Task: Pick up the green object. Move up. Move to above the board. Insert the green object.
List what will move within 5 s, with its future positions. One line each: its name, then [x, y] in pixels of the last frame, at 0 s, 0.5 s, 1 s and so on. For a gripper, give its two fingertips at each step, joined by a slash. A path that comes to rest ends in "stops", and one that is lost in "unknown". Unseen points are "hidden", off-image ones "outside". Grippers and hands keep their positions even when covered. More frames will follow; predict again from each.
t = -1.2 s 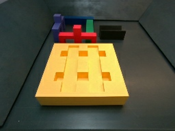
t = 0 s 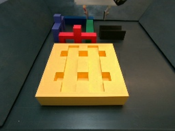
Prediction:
green rectangular bar: [90, 30] [90, 30] [90, 30] [90, 30] [89, 29] [89, 29] [89, 24] hidden hidden hidden hidden
robot gripper: [87, 20]/[104, 20] [84, 25]/[101, 26] [84, 29]/[96, 29] [86, 29]/[94, 29] [85, 28]/[94, 28] [85, 28]/[94, 28] [85, 23]/[94, 23] outside outside outside outside

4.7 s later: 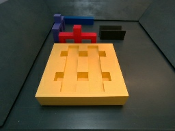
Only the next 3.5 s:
green rectangular bar: hidden hidden hidden [74, 5] [76, 37] [75, 50] [72, 59] [69, 62]
robot gripper: outside outside outside outside [67, 31]/[86, 31] [67, 44]/[84, 44] [65, 54]/[80, 54] [63, 57]/[78, 57]

